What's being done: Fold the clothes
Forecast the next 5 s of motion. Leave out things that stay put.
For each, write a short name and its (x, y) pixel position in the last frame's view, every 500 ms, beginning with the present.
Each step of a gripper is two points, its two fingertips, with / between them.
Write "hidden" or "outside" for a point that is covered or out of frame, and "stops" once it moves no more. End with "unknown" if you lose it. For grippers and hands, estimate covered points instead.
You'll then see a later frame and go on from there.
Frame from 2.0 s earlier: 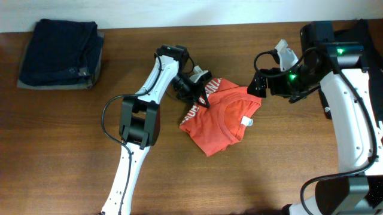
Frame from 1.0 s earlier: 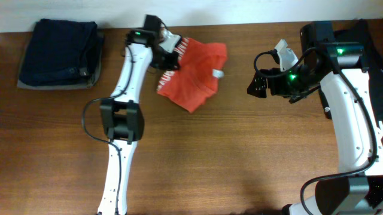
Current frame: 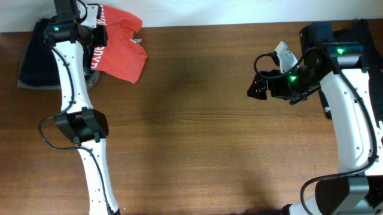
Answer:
red T-shirt with white lettering: (118, 44) (103, 41) (89, 33) (65, 33) (68, 43) (63, 45) (62, 45) stops
robot's left gripper: (105, 37)/(106, 37) (87, 37)/(88, 37) (72, 21)/(74, 20) (46, 26)/(48, 26) (51, 46)/(58, 44) (28, 67)/(51, 55) (8, 21)/(18, 17) (45, 21)/(45, 21) (50, 47)/(50, 47) (30, 32)/(31, 31) (56, 66)/(56, 66)

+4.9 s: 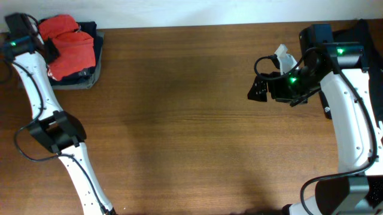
robot's left gripper: (50, 60)/(50, 60) (59, 66)/(59, 66) (33, 21)/(34, 21) (46, 35)/(49, 34) (49, 36)/(52, 35) (62, 18)/(63, 17) (69, 30)/(70, 29) (71, 31)/(72, 30) (67, 25)/(68, 24) (76, 26)/(77, 26) (50, 14)/(51, 13)

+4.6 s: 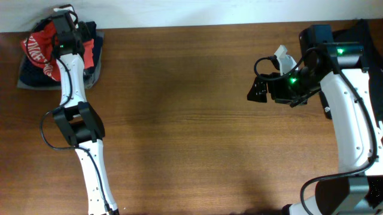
robot's left gripper: (76, 29)/(77, 29) (44, 10)/(46, 10) (57, 25)/(58, 24) (61, 35)/(64, 34) (27, 38)/(33, 35) (30, 44)/(34, 42) (41, 43)/(44, 42) (38, 38)/(42, 37) (36, 24)/(42, 22) (66, 27)/(66, 27) (77, 47)/(77, 47)

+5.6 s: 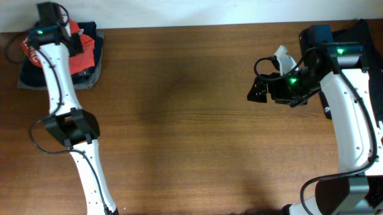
robot's left gripper: (71, 52)/(71, 52) (50, 65)/(50, 65) (60, 83)/(60, 83) (54, 77)/(58, 77) (77, 36)/(105, 29) (39, 41)/(89, 45) (48, 128)/(99, 133) (85, 149)/(125, 155) (94, 146)/(128, 147) stops
robot's right gripper: (249, 97)/(275, 100) (249, 97)/(275, 99) (249, 97)/(275, 99) (249, 92)/(275, 95) (256, 90)/(284, 91) (276, 119)/(311, 112) (291, 160)/(331, 147) (290, 162)/(330, 152) (296, 156)/(337, 154) (306, 149)/(349, 153) (308, 149)/(351, 154)

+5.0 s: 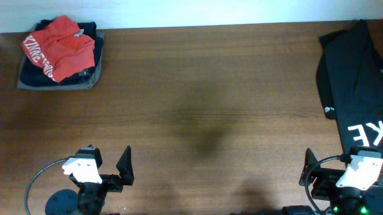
robot's left gripper: (91, 146)/(126, 146) (94, 151)/(127, 150) (99, 162)/(131, 160) (101, 167)/(133, 165) (101, 167)/(133, 165) (101, 167)/(133, 165) (101, 167)/(133, 165) (101, 167)/(133, 165) (100, 145)/(133, 148) (105, 132)/(138, 138) (112, 132)/(144, 141)
robot's right gripper: (308, 149)/(351, 154) (305, 149)/(347, 154) (283, 131)/(316, 134) (278, 126)/(311, 126) (272, 127)/(304, 124) (268, 131)/(300, 128) stops

